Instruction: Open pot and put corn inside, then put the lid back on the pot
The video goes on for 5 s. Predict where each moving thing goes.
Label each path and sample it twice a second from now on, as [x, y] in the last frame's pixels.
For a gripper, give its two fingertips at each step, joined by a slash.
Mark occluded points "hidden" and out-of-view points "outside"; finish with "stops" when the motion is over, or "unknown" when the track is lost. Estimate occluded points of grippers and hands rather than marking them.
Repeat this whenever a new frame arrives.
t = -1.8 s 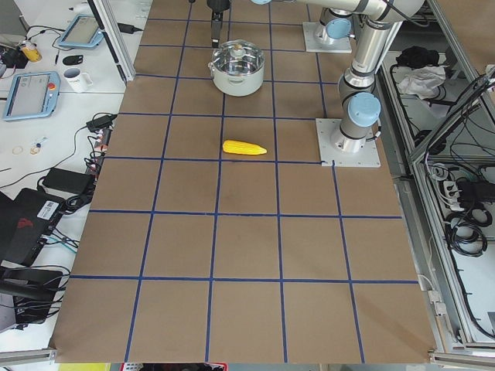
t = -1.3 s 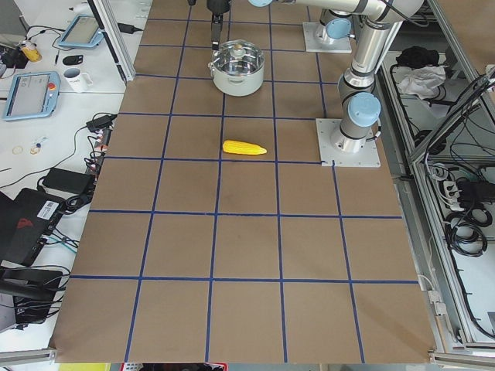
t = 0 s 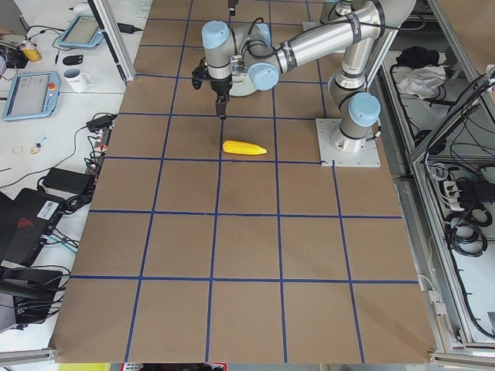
yellow corn cob: [244, 148] [244, 148] [244, 148] [244, 148] [244, 148] [241, 144] [238, 140] [236, 111] [234, 80] [233, 55] [234, 55]
robot's left gripper: [224, 119]/[227, 102] [233, 149]/[233, 132] [234, 154]/[233, 137] [237, 156]/[237, 139] [239, 154]/[240, 144] [237, 151]/[238, 145] [233, 144]/[234, 137] [221, 116]/[222, 109] [220, 74]/[221, 68] [231, 57]/[231, 52] [232, 56]/[233, 51]
robot's right gripper: [232, 16]/[235, 5] [231, 40]/[235, 28] [236, 51]/[240, 39] [235, 55]/[239, 43] [235, 55]/[238, 45] [236, 53]/[238, 47] [233, 45]/[235, 39] [234, 11]/[236, 5] outside stops

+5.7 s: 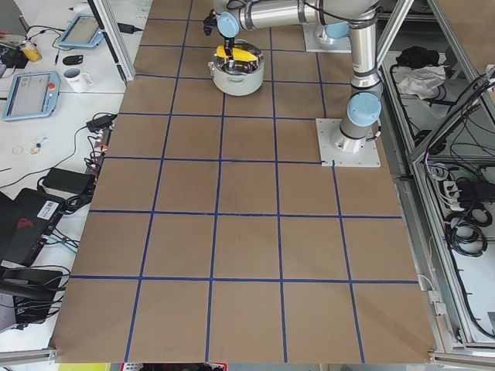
yellow corn cob: [236, 54] [236, 60] [237, 66] stops
glass pot lid: hidden hidden hidden hidden [235, 20] [235, 43] [237, 50] [238, 53] stops
robot's left gripper: [231, 59]/[232, 53] [230, 61]/[232, 48] [228, 57]/[230, 43] [216, 55]/[221, 40] [209, 49]/[214, 35] [213, 37]/[218, 24] [213, 37]/[219, 23] [210, 38]/[216, 25] [207, 41]/[213, 26] [211, 48]/[216, 33] [212, 49]/[217, 34]
robot's right gripper: outside outside outside outside [232, 21]/[233, 14] [234, 45]/[234, 38] [237, 49]/[237, 42] [237, 51]/[238, 44] stops

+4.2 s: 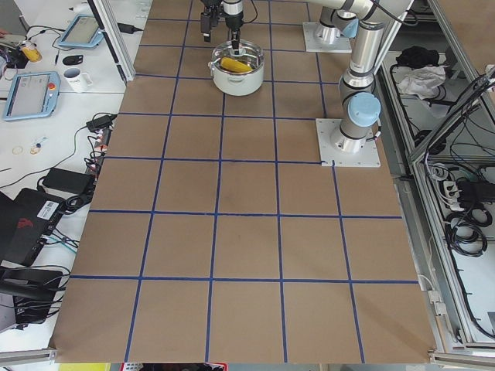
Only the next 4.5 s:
robot's left gripper: [208, 42]/[214, 28] [212, 49]/[217, 34] [212, 49]/[217, 34] [212, 51]/[217, 36] [209, 52]/[214, 38] [209, 54]/[214, 39] [208, 52]/[213, 37] [209, 52]/[213, 38] [206, 61]/[210, 46] [203, 56]/[207, 41]
robot's right gripper: [236, 54]/[237, 47] [236, 54]/[237, 47] [236, 53]/[237, 46] [236, 53]/[237, 46] [235, 53]/[235, 46] [235, 54]/[235, 47] [233, 42]/[234, 29] outside outside outside

